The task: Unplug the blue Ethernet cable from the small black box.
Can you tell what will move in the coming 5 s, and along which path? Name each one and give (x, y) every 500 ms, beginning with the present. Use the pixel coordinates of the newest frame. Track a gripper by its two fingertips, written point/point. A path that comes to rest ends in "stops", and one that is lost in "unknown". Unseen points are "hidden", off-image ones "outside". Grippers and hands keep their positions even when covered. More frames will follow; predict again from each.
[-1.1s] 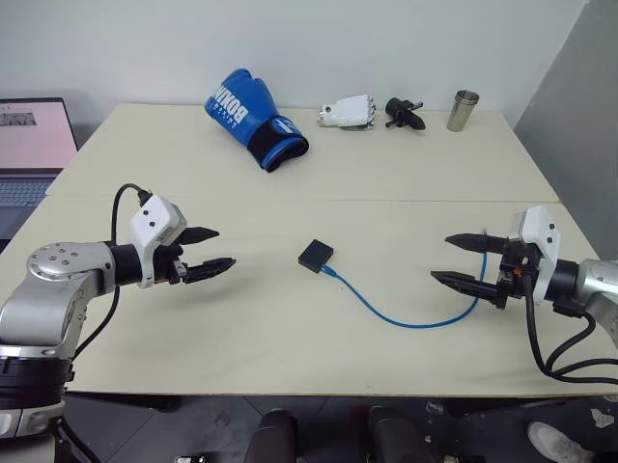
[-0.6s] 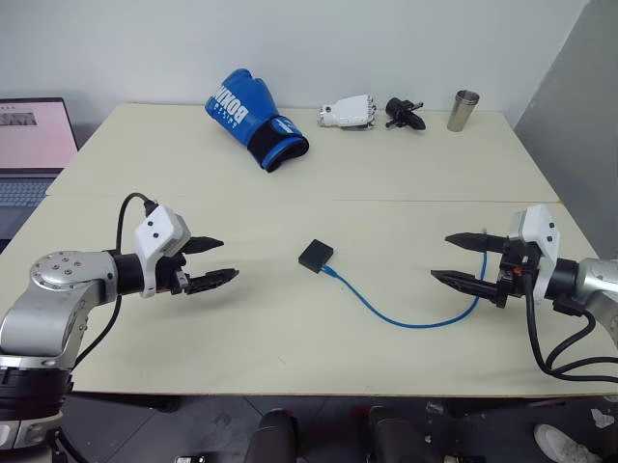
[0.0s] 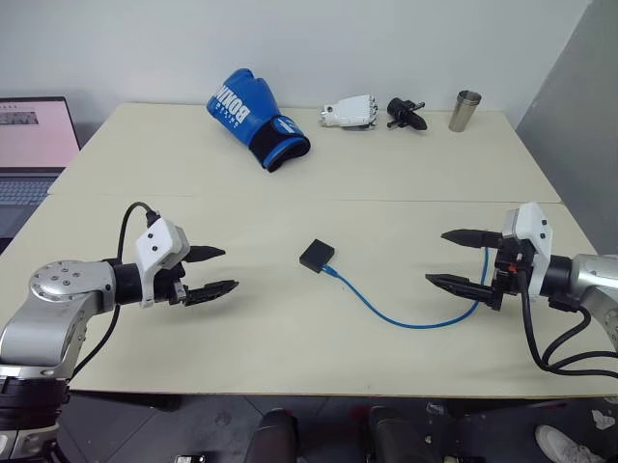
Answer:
small black box: (316, 256) (316, 256) (316, 256) (313, 256) (312, 240) (293, 244) (290, 238) (292, 238) (295, 240) (303, 247) (305, 244)
blue Ethernet cable: (423, 326) (423, 326) (423, 326) (421, 325) (433, 313) (424, 296) (421, 292) (421, 293) (422, 297) (421, 306) (419, 305)
left gripper: (226, 252)/(239, 283) (240, 262)/(249, 296) (251, 260)/(258, 295) (252, 258)/(260, 291) (265, 248)/(276, 269) (296, 245)/(298, 250) (299, 251)/(301, 255) (297, 250)/(299, 255) (301, 252)/(302, 257) (310, 258)/(308, 265) (311, 256)/(309, 264)
right gripper: (440, 235)/(424, 275) (387, 254)/(367, 288) (350, 255)/(329, 285) (330, 268)/(325, 276) (334, 250)/(333, 256) (322, 247)/(323, 254) (320, 241)/(321, 250) (321, 243)/(322, 256) (324, 247)/(325, 276) (334, 241)/(330, 265) (322, 247)/(317, 266)

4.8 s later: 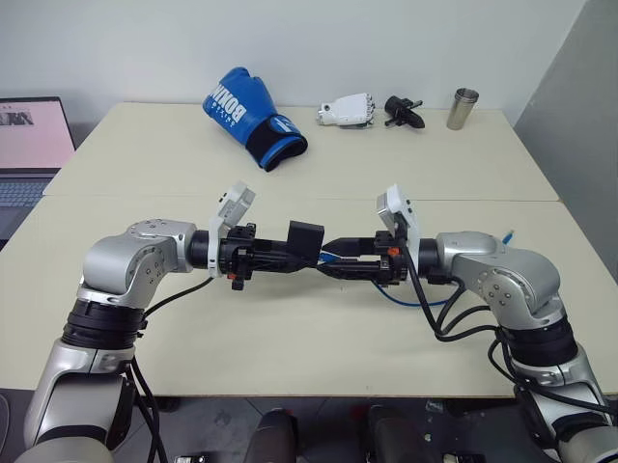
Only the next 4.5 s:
small black box: (304, 244) (305, 245) (304, 246) (304, 247) (307, 248) (285, 234) (278, 225) (255, 201) (231, 211) (222, 221)
blue Ethernet cable: (419, 305) (420, 305) (421, 305) (421, 306) (422, 311) (428, 323) (449, 308) (454, 305) stops
left gripper: (311, 256)/(309, 263) (311, 257)/(309, 264) (310, 257)/(308, 265) (310, 258)/(308, 266) (312, 259)/(310, 267) (291, 246)/(289, 254) (287, 234)/(284, 242) (260, 205)/(264, 212) (230, 212)/(239, 218) (212, 218)/(241, 224)
right gripper: (321, 247)/(316, 267) (323, 247)/(318, 264) (321, 251)/(318, 263) (321, 255)/(319, 261) (326, 256)/(325, 264) (353, 259)/(352, 266) (387, 232)/(386, 238) (387, 199)/(370, 219) (357, 208)/(339, 238) (350, 212)/(332, 243)

